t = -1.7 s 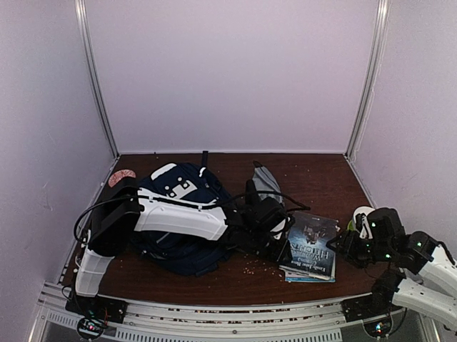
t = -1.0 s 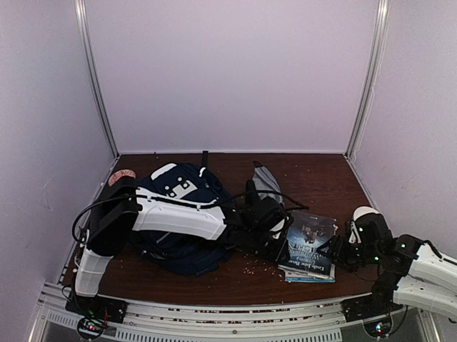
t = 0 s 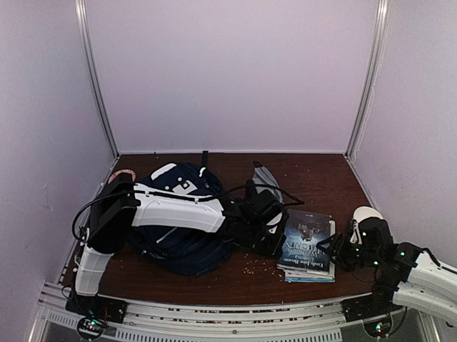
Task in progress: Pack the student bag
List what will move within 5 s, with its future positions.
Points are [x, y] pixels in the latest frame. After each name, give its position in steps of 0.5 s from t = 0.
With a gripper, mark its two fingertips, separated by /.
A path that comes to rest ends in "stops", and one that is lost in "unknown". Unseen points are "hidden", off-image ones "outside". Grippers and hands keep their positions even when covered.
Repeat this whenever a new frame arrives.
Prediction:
blue Wuthering Heights book: [305, 242] [305, 238] [306, 235] [309, 232] [309, 222] [266, 250] [242, 255] [234, 255] [231, 250] [233, 238] [232, 228]
robot's left gripper: [280, 256]/[280, 256] [281, 257]/[281, 257] [282, 260]/[282, 260] [277, 261]/[279, 262] [239, 198]/[263, 216] [206, 195]/[213, 235] [210, 215]/[203, 252] [214, 235]/[207, 254] [206, 238]/[202, 248] [202, 223]/[200, 232] [199, 219]/[197, 227]
robot's right gripper: [316, 247]/[326, 258] [308, 247]/[316, 257] [307, 246]/[312, 253] [317, 248]/[320, 250] [327, 234]/[330, 235] [300, 271]/[301, 266] [280, 271]/[280, 264] [274, 271]/[273, 264] [267, 259]/[265, 237] [262, 238]/[260, 225] [268, 232]/[264, 221]

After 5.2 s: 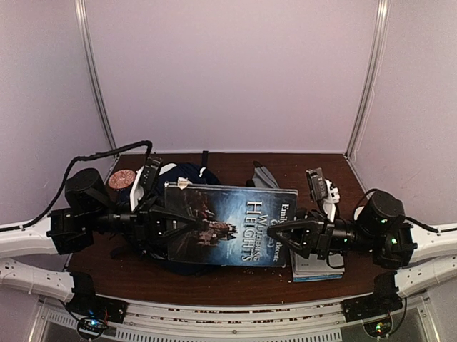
blue Wuthering Heights book: [231, 225] [231, 224] [263, 212] [288, 210] [293, 214] [285, 216] [268, 221] [242, 216] [238, 212] [230, 224] [209, 219]
robot's left gripper: [197, 214]/[195, 222] [199, 213]/[196, 220] [170, 187]/[176, 207] [181, 226]/[199, 247] [192, 233]/[205, 252] [199, 243]/[199, 244] [166, 192]/[167, 192] [165, 185]/[166, 185] [179, 181]/[180, 182] [188, 183]/[189, 184] [192, 186]/[193, 186]
robot's right gripper: [268, 233]/[266, 224] [267, 233]/[265, 229] [283, 232]/[283, 229] [310, 217]/[313, 214] [313, 219]/[317, 217] [313, 220]/[316, 218] [292, 223]/[295, 222] [258, 218]/[261, 220] [255, 212]/[256, 216] [247, 225]/[250, 229] [218, 214]/[220, 219]

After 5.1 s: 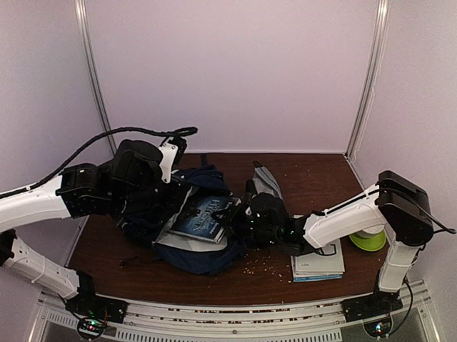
blue Wuthering Heights book: [204, 217] [180, 212] [179, 212] [176, 210] [172, 210] [170, 213] [171, 216] [171, 218] [163, 217] hidden hidden
navy backpack: [183, 218] [180, 219] [178, 220] [177, 217] [176, 216] [175, 213] [175, 215] [176, 220] [174, 221] [166, 219] [164, 218]
robot's left gripper: [188, 185]/[189, 185] [180, 188]/[181, 189] [192, 190]/[193, 190] [194, 177]/[195, 177] [200, 180]/[201, 180] [184, 174]/[185, 173] [178, 173]/[179, 173] [184, 184]/[185, 183] [191, 188]/[192, 188] [192, 191]/[193, 191] [183, 188]/[184, 188]
robot's right gripper: [214, 214]/[216, 219] [184, 209]/[188, 213] [186, 210]/[189, 213] [189, 205]/[192, 209] [176, 202]/[179, 206] [176, 199]/[189, 211] [183, 193]/[197, 203] [191, 212]/[205, 220] [190, 217]/[195, 220] [173, 214]/[177, 217] [171, 210]/[182, 216]

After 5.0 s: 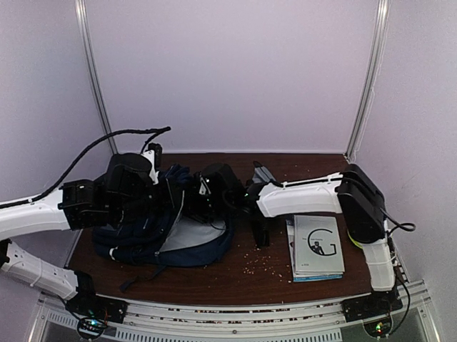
navy backpack: [164, 218] [163, 225] [162, 229] stops
white Great Gatsby book: [318, 244] [318, 244] [318, 244] [318, 244] [316, 244] [312, 243] [311, 242] [310, 241] [310, 241] [307, 240] [306, 240]
robot's left gripper: [181, 187]/[182, 187] [158, 190]/[159, 190] [170, 220]/[194, 229] [243, 202]/[272, 214] [290, 237]/[312, 251] [285, 237]/[306, 250] [276, 252]/[300, 262] [270, 257]/[295, 259] [280, 258]/[303, 253] [291, 255]/[307, 249] [261, 250]/[284, 253]
robot's right gripper: [171, 206]/[182, 213] [220, 194]/[233, 198] [321, 218]/[340, 224] [334, 239]/[350, 249] [328, 249]/[341, 260] [325, 254]/[332, 261] [321, 252]/[329, 261] [323, 253]/[330, 259] [325, 254]/[331, 259] [322, 255]/[327, 259] [320, 250]/[330, 258]

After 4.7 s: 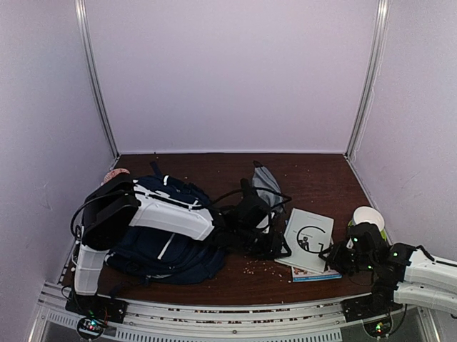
robot's left gripper: [274, 256]/[294, 254] [262, 244]/[284, 249] [280, 237]/[289, 240] [284, 249]/[289, 251] [283, 251]/[286, 252] [284, 251]/[287, 251] [286, 250]/[287, 251] [286, 251]/[287, 252] [286, 251]/[287, 251] [269, 246]/[284, 251] [259, 249]/[283, 254]
robot's right gripper: [319, 256]/[325, 261] [326, 241]/[338, 250] [329, 238]/[342, 248] [326, 235]/[340, 247] [325, 229]/[338, 243] [326, 225]/[338, 240] [320, 217]/[331, 230] [319, 214]/[323, 219] [316, 213]/[317, 215] [315, 223]/[324, 232] [312, 231]/[322, 240]

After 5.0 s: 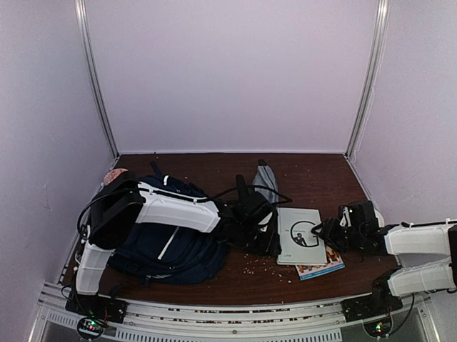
white Great Gatsby book: [301, 236] [299, 234] [296, 227] [292, 219] [272, 185] [233, 137] [208, 128] [196, 134] [194, 130] [207, 140] [239, 171]
robot's left gripper: [261, 249]/[284, 254] [273, 253]/[293, 251] [285, 248]/[292, 245] [280, 248]/[287, 245] [263, 202]/[272, 202] [233, 154]/[239, 151] [217, 159]/[218, 154] [193, 154]/[193, 149] [202, 161]/[202, 156] [204, 160]/[204, 154] [154, 180]/[172, 167]
robot's right gripper: [311, 231]/[321, 240] [308, 232]/[315, 240] [307, 235]/[313, 243] [316, 211]/[325, 222] [348, 183]/[348, 193] [309, 176]/[306, 188] [265, 150]/[262, 163] [242, 148]/[240, 162] [227, 148]/[227, 161] [222, 150]/[222, 153] [269, 178]/[271, 180]

